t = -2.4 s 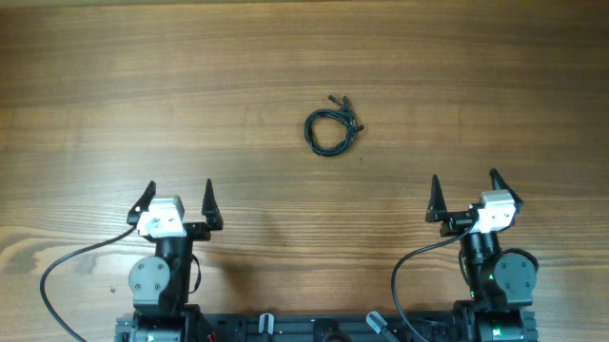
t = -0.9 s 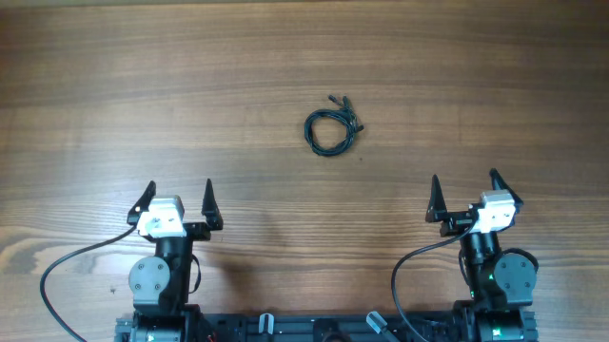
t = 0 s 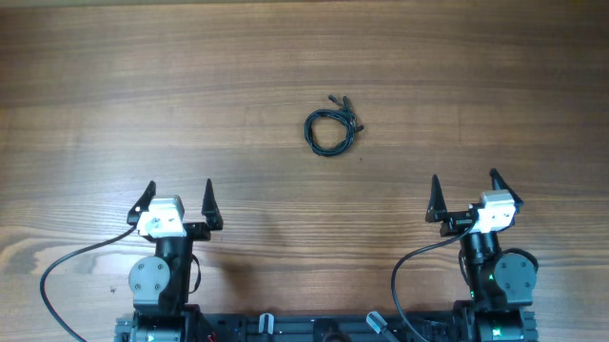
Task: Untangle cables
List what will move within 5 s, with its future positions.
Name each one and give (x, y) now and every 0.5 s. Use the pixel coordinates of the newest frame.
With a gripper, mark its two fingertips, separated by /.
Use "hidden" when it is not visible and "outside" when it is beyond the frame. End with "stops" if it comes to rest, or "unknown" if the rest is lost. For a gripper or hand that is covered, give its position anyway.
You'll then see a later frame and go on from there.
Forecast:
robot's left gripper: (155, 182)/(207, 180) (155, 182)/(207, 180) (155, 179)/(207, 178) (154, 177)/(206, 176) (153, 182)/(206, 181) (139, 125)/(199, 126) (129, 45)/(195, 50) (165, 52)/(224, 68) (166, 56)/(225, 72) stops
robot's right gripper: (435, 176)/(490, 170) (435, 176)/(490, 170) (435, 176)/(489, 170) (435, 176)/(490, 170) (435, 176)/(489, 170) (435, 177)/(489, 170) (435, 177)/(489, 170) (435, 177)/(489, 170) (435, 176)/(489, 170) (436, 176)/(488, 170) (465, 188)/(530, 178)

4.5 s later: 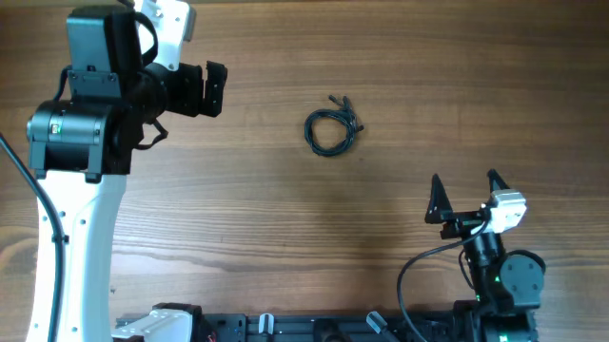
robot's left gripper: (166, 57)/(225, 74) (167, 58)/(225, 74) (165, 49)/(225, 63) (160, 40)/(218, 44) (196, 41)/(249, 50) outside (194, 56)/(249, 67) (182, 58)/(240, 65) (188, 60)/(243, 65) (221, 75)/(269, 77) (269, 93)/(303, 101)
robot's right gripper: (436, 176)/(488, 170) (465, 188)/(530, 178) (491, 109)/(574, 93) (475, 7)/outside (464, 14)/outside outside outside (535, 46)/outside (454, 72)/(511, 75) (436, 81)/(486, 88) (425, 86)/(475, 87)

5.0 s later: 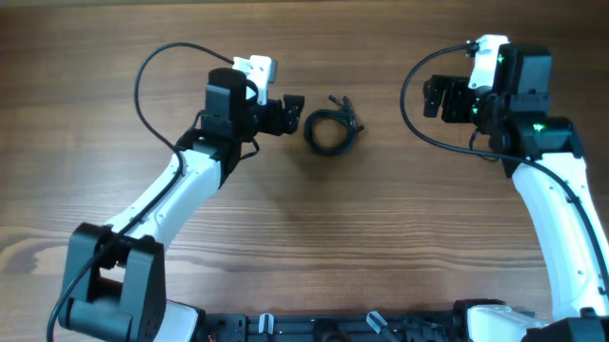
black cable bundle: (334, 128) (334, 128) (334, 128) (335, 128) (342, 136) (335, 124) (305, 109) (303, 118) (305, 118) (309, 100) (307, 96)
robot's left gripper: (269, 93)/(303, 101) (293, 114)/(318, 122) (294, 123)/(315, 131) (302, 128)/(320, 135) (318, 131)/(318, 131) (311, 111)/(311, 111) (294, 89)/(294, 89) (292, 93)/(292, 93) (297, 96)/(297, 96) (300, 58)/(300, 58) (295, 57)/(295, 57)
robot's right gripper: (425, 86)/(475, 87) (414, 85)/(461, 82) (413, 85)/(460, 81) (410, 84)/(456, 80) (410, 85)/(455, 81) (409, 94)/(454, 91) (387, 109)/(426, 112) (393, 103)/(433, 113) (378, 103)/(415, 104) (350, 112)/(377, 106) (327, 100)/(347, 101)

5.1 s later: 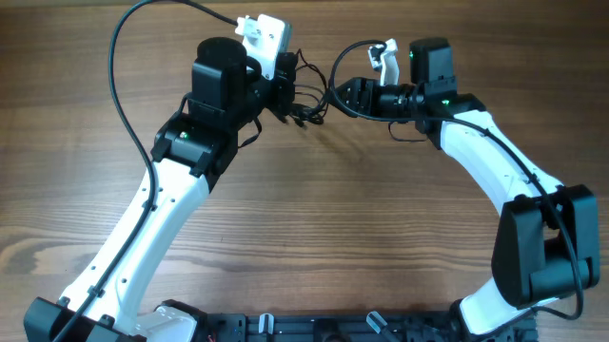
black cable bundle: (306, 96) (305, 95) (304, 93) (321, 103) (373, 111) (366, 104) (358, 96) (351, 88) (349, 81) (348, 73) (346, 73)
robot's left gripper: (295, 58)/(295, 58) (294, 57)/(294, 57) (294, 57)/(294, 57) (272, 65)/(272, 65) (212, 63)/(212, 63) (258, 78)/(270, 83) (316, 90)/(324, 98) (325, 95)/(331, 105) (325, 85)/(337, 110) (346, 104)/(347, 107) (314, 86)/(314, 86)
robot's right gripper: (327, 98)/(346, 101) (305, 103)/(319, 107) (314, 103)/(315, 103) (350, 103)/(350, 103) (397, 95)/(398, 95) (380, 64)/(380, 64) (354, 68)/(355, 68) (354, 65)/(354, 65) stops

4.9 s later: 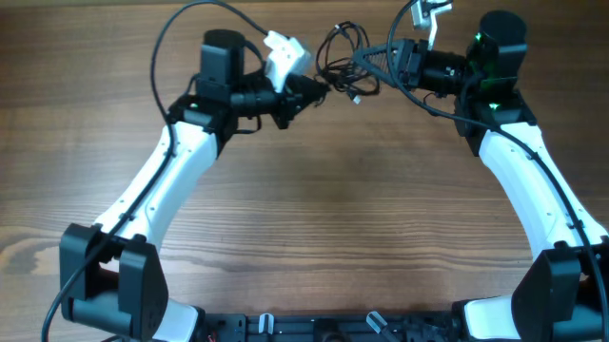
black cable bundle: (346, 66) (343, 99) (360, 129) (364, 136) (371, 141) (368, 143) (345, 149) (328, 153) stops
robot's left gripper: (324, 90)/(324, 90) (289, 79)/(290, 79) (231, 70)/(231, 70) (165, 71)/(165, 71) (111, 76)/(111, 76) (84, 82)/(84, 82) (135, 75)/(135, 76) (217, 84)/(234, 94) (306, 117)/(319, 133) (303, 143)/(310, 158) (310, 146)/(315, 161)
robot's right gripper: (355, 58)/(355, 58) (363, 80)/(363, 80) (411, 110)/(412, 110) (453, 122)/(454, 122) (493, 135)/(493, 135) (513, 140)/(513, 140) (430, 108)/(431, 108) (417, 108)/(417, 108) (410, 116)/(411, 116) (410, 122)/(410, 122) (401, 124)/(402, 124)

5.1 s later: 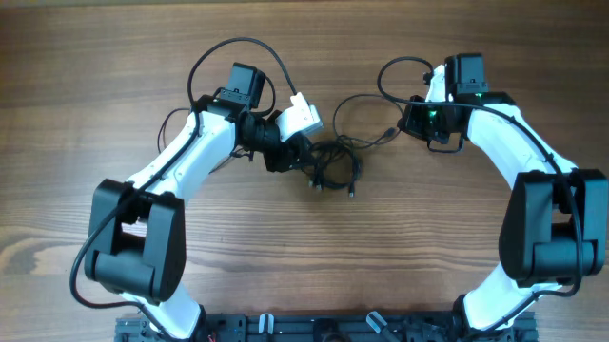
black cable bundle: (324, 156) (324, 156) (324, 156) (323, 155) (319, 147) (272, 128) (285, 123) (283, 126) (286, 123) (286, 117) (338, 105)
robot's left gripper: (311, 147)/(315, 162) (324, 163)/(327, 174) (319, 169)/(322, 177) (320, 169)/(320, 169) (299, 122)/(299, 122) (264, 93)/(264, 93) (285, 70)/(285, 70) (291, 73)/(291, 73) (291, 67)/(291, 67) (290, 56)/(290, 56) (246, 44)/(246, 44)
robot's right gripper: (400, 124)/(400, 124) (398, 120)/(399, 120) (396, 119)/(397, 120) (396, 119)/(396, 119) (410, 121)/(411, 121) (393, 120)/(416, 130) (349, 119)/(361, 121) (315, 119)/(324, 115) (314, 118)/(324, 113) (307, 118)/(314, 114) (377, 103)/(378, 103)

